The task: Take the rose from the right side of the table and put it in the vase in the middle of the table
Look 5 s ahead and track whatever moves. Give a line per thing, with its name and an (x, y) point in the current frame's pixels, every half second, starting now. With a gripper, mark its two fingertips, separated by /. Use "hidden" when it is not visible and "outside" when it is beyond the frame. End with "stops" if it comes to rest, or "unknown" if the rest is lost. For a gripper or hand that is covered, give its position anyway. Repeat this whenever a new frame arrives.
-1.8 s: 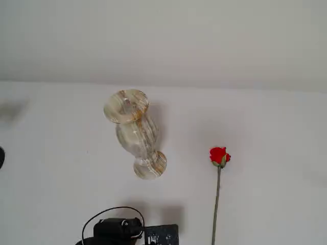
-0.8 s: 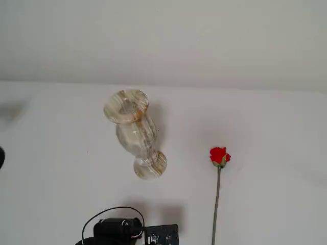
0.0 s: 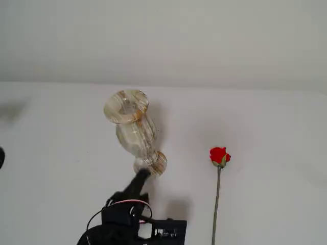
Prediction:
red rose with stem: (218, 194) (218, 194) (218, 194) (218, 194) (216, 195) (211, 197) (216, 192) (219, 151) (147, 64) (85, 43) (78, 48)
black robot gripper: (146, 170)/(143, 171) (186, 145)/(183, 148) (220, 156)/(197, 165) (230, 166)/(195, 177) (225, 165)/(200, 173) (206, 170)/(199, 173) (209, 163)/(203, 166) (220, 119)/(213, 119) (138, 35)/(130, 36) (68, 15)/(60, 17) (62, 22)/(55, 25)

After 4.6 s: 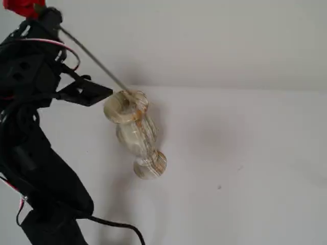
red rose with stem: (76, 43) (79, 49) (81, 51) (85, 48) (93, 53) (119, 60) (151, 65) (152, 65) stops
black robot gripper: (57, 15)/(50, 17) (64, 24)/(56, 27) (74, 34)/(65, 35) (86, 38)/(73, 38) (95, 43)/(82, 42) (121, 47)/(101, 47) (134, 60)/(109, 66) (84, 90)/(76, 101) (34, 121)/(44, 136) (83, 179)/(91, 189) outside

